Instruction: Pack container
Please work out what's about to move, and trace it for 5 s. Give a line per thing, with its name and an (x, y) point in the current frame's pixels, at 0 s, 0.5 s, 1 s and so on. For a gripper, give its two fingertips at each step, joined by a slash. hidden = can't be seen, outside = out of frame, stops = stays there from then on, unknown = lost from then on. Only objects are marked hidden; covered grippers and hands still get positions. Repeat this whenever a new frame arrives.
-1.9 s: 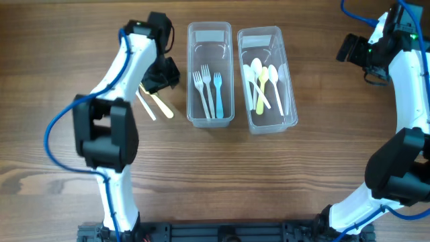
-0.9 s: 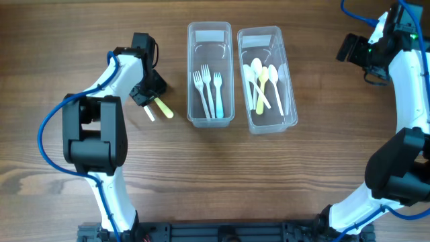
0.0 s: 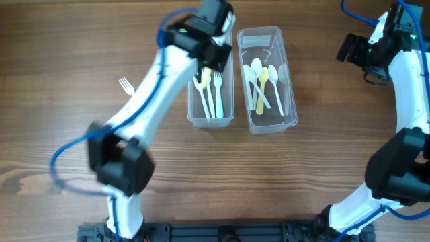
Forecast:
yellow plastic fork: (209, 67) (208, 79) (208, 84) stops
white plastic fork: (137, 98) (137, 98) (137, 98) (137, 98) (138, 98) (153, 91) (208, 68) (217, 78) stops
robot's left gripper: (215, 53)/(216, 53) (206, 72)/(217, 74) (116, 74)/(129, 68) (128, 90)/(137, 83) (135, 101)/(139, 98) (144, 79)/(144, 78) (209, 63)/(212, 63) (180, 32)/(202, 36) (22, 60)/(62, 42) (9, 66)/(48, 46) (10, 66)/(49, 46)
robot's right gripper: (340, 53)/(370, 65) (340, 53)/(370, 65) (340, 53)/(370, 65) (340, 53)/(370, 65) (340, 53)/(370, 65) (340, 53)/(370, 65) (340, 53)/(370, 65) (340, 53)/(370, 65) (340, 53)/(370, 65) (338, 52)/(368, 65) (372, 7)/(419, 16)

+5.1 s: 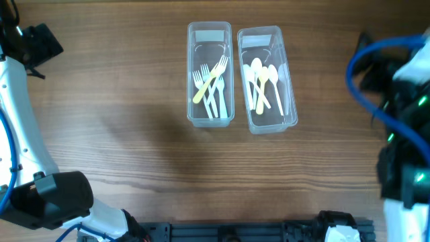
robot's left gripper: (10, 66)/(49, 47) (10, 67)/(49, 47) (10, 66)/(49, 47) (10, 66)/(49, 47) (13, 47)/(60, 28) (67, 102)/(108, 91) (87, 132)/(123, 123) (96, 133)/(131, 125) stops
robot's right gripper: (363, 32)/(409, 41) (325, 120)/(358, 127) (319, 125)/(351, 131) stops

